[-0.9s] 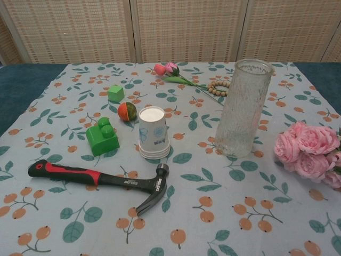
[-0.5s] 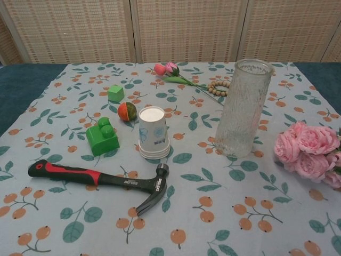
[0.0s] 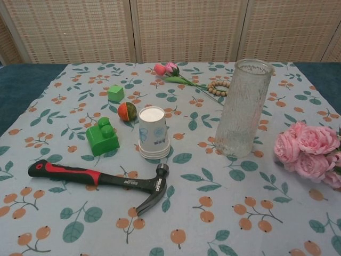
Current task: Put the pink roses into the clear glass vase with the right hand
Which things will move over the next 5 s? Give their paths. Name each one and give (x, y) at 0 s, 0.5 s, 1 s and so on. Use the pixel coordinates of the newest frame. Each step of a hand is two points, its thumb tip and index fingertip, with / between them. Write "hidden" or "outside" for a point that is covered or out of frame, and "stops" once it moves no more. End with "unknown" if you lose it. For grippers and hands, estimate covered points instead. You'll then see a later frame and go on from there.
pink rose bouquet: (312, 155) (312, 155) (312, 158) (321, 111) (324, 19) (275, 10) (247, 13) (249, 19) (256, 29) (256, 34) (256, 35)
black five-fingered robot hand: outside (340, 156)/(312, 122) (331, 157)/(310, 131) outside outside outside outside outside (253, 21)/(250, 11) (257, 49)/(253, 34) (260, 58)/(263, 32)

